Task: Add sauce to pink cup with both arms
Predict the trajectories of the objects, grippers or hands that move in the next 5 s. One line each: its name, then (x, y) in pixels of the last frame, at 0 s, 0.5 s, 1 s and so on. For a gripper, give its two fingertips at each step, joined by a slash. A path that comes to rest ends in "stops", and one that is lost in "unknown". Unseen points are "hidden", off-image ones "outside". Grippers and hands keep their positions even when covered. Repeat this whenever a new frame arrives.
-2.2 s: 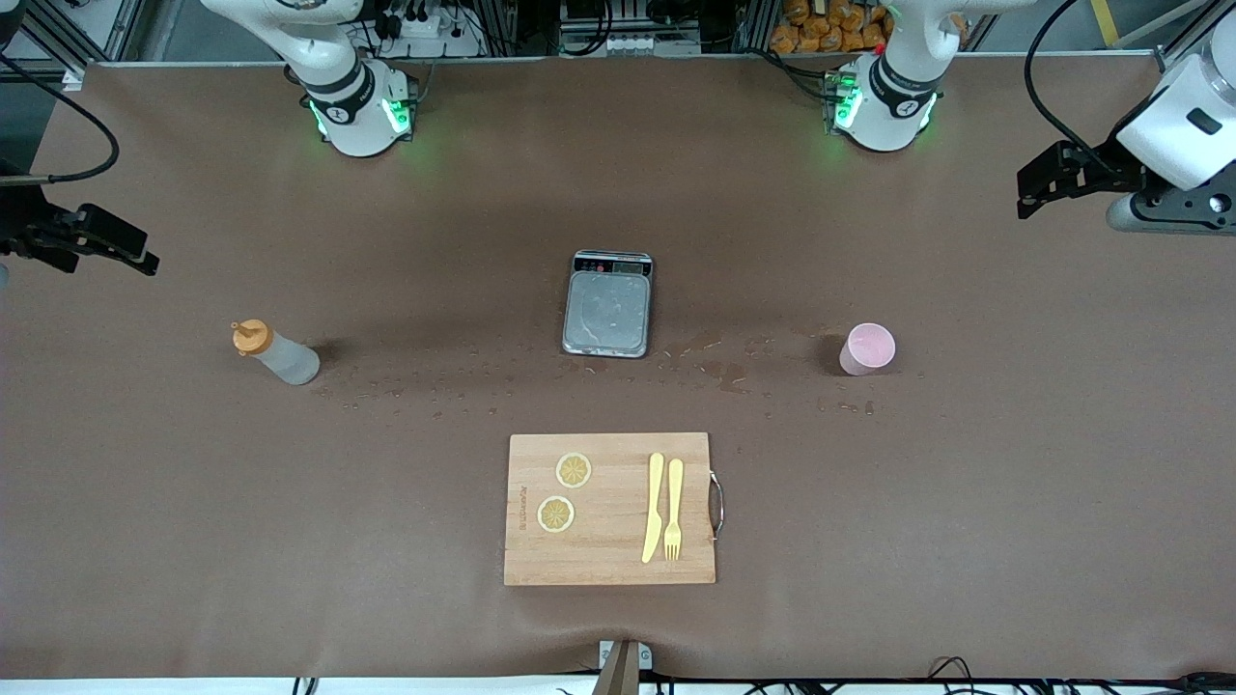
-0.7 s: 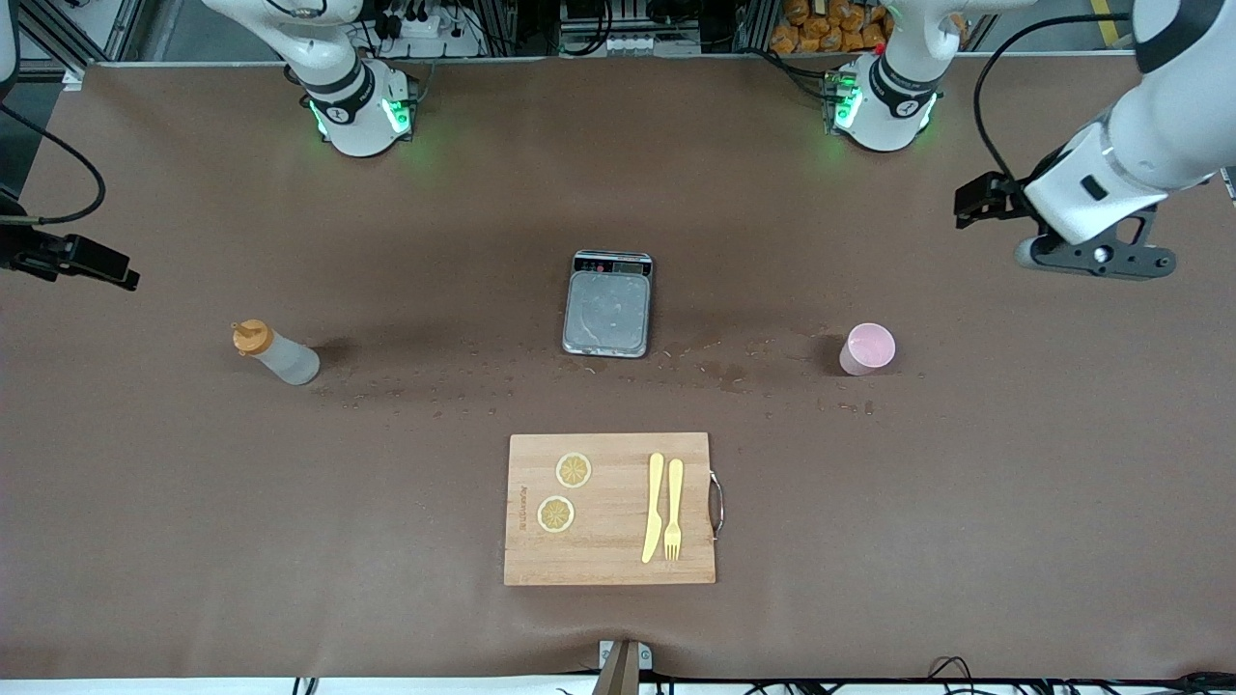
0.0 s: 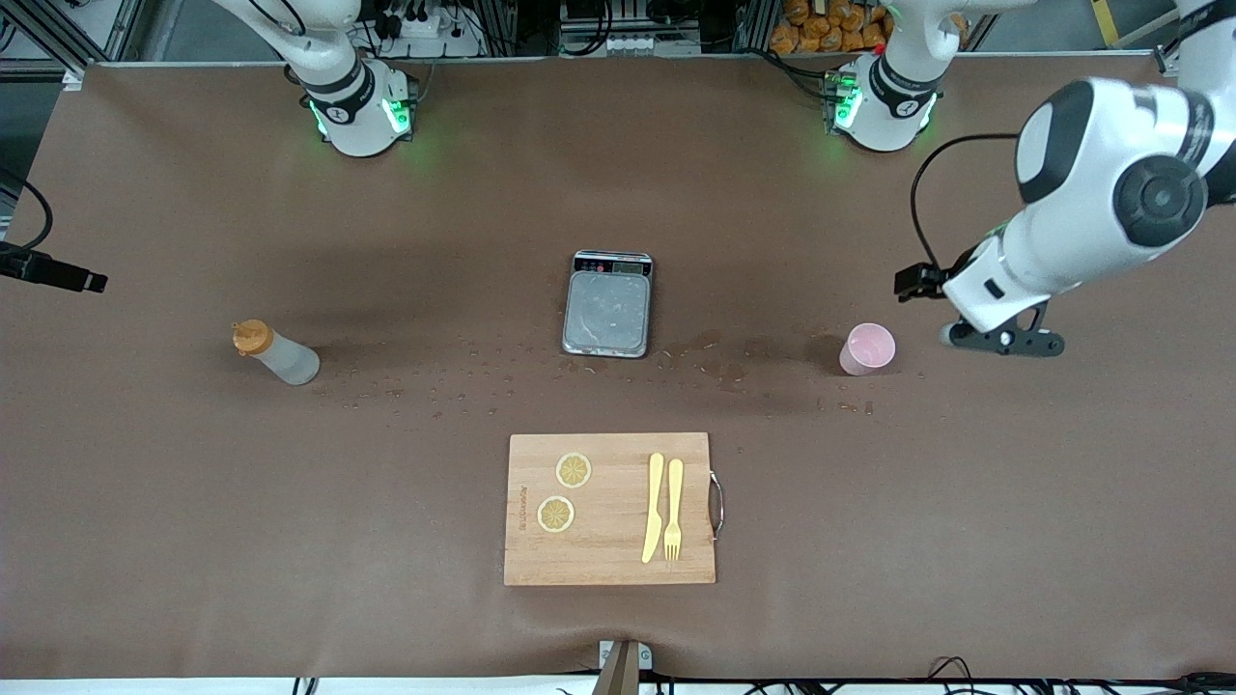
pink cup: (867, 349) (867, 349) (867, 349) (867, 349) (867, 349) (864, 349) (873, 354) (868, 357) (793, 336) (677, 310) (614, 302)
robot's left gripper: (904, 296)/(968, 302) (891, 346)/(949, 350) (879, 352)/(933, 356) (866, 352)/(917, 356) (863, 344)/(913, 347) (875, 346)/(892, 347) (890, 356)/(892, 356) (903, 354)/(905, 354) (821, 333)/(823, 333) (685, 299)/(687, 299) (625, 301)/(627, 301)
robot's right gripper: (40, 264)/(101, 284) (71, 248)/(96, 286) (85, 246)/(94, 297) (133, 268)/(132, 322) (168, 293)/(159, 346) (199, 316)/(187, 367) (231, 331)/(221, 381) (244, 334)/(236, 383) (261, 337)/(255, 386) (273, 335)/(270, 383) (284, 336)/(282, 384)

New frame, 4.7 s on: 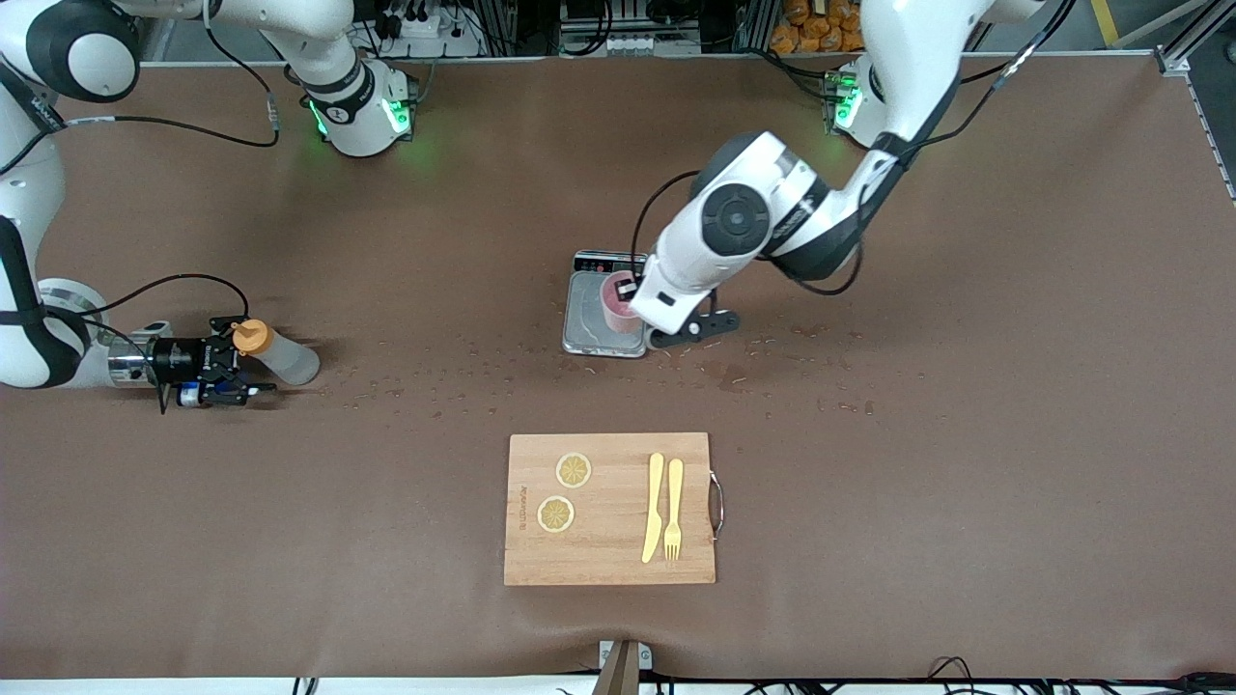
pink cup: (624, 301) (606, 303) (599, 300) stops
sauce bottle with orange cap: (278, 353) (278, 357) (278, 361) (274, 365) (279, 374) (294, 383) (309, 376) (349, 359) (408, 336) (466, 314) (485, 294)
robot's left gripper: (642, 296)/(645, 295) (622, 305)/(624, 304) (615, 297)/(617, 296) (610, 294)/(616, 292) (592, 306)/(635, 298) (631, 294)/(689, 282) (722, 300)/(787, 291) (833, 294)/(903, 294) (911, 288)/(984, 294) (1013, 262)/(1093, 270) (1028, 249)/(1111, 257)
robot's right gripper: (278, 335)/(275, 384) (289, 339)/(288, 382) (293, 350)/(292, 373) (289, 355)/(288, 376) (293, 367)/(293, 388) (308, 379)/(307, 403) (320, 367)/(321, 391) (353, 348)/(354, 373) (408, 327)/(408, 351) (458, 303)/(456, 326) (476, 279)/(472, 301)

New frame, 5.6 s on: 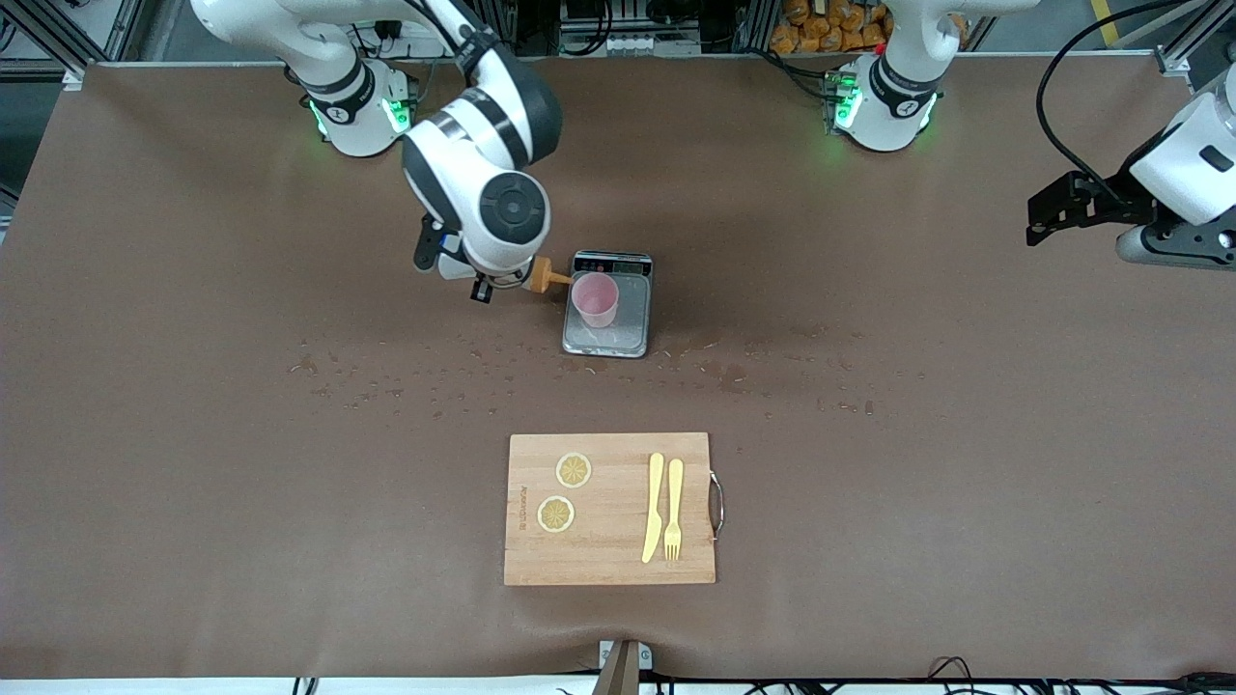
sauce bottle with orange cap: (506, 270) (508, 271) (508, 274) (511, 273) (513, 272) (489, 275) (462, 278) (410, 290) (356, 303) (301, 317) (255, 340)
robot's right gripper: (489, 254)/(483, 275) (490, 258)/(484, 278) (488, 261)/(482, 281) (489, 257)/(484, 278) (492, 256)/(487, 277) (492, 265)/(486, 286) (439, 262)/(436, 286) (430, 260)/(429, 284) (369, 271)/(373, 297) (302, 302)/(308, 326) (266, 330)/(272, 351)

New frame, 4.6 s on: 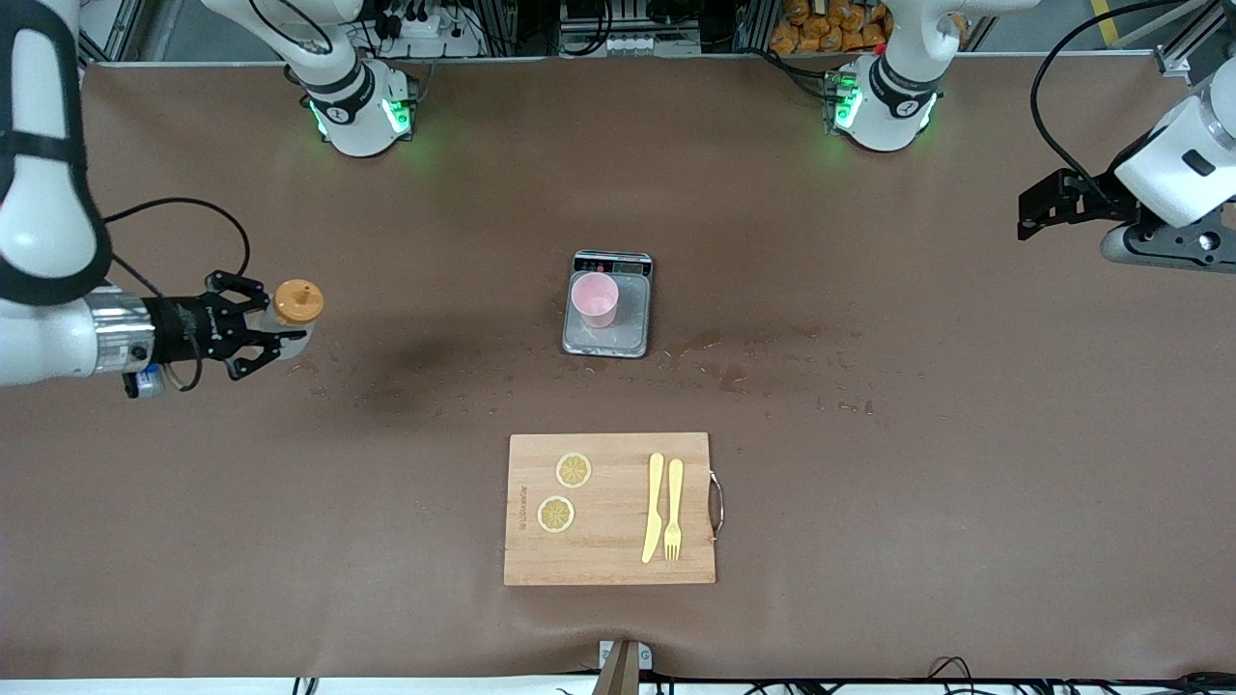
sauce bottle with orange cap: (294, 319) (253, 343) (259, 353) (264, 360) stops
robot's right gripper: (297, 308)/(304, 331) (263, 332)/(269, 353) (271, 345)/(274, 364) (277, 351)/(279, 369) (273, 346)/(274, 380) (246, 355)/(245, 401) (202, 351)/(203, 396) (148, 338)/(157, 383) (121, 329)/(145, 372) (153, 306)/(200, 339) (154, 263)/(216, 287)

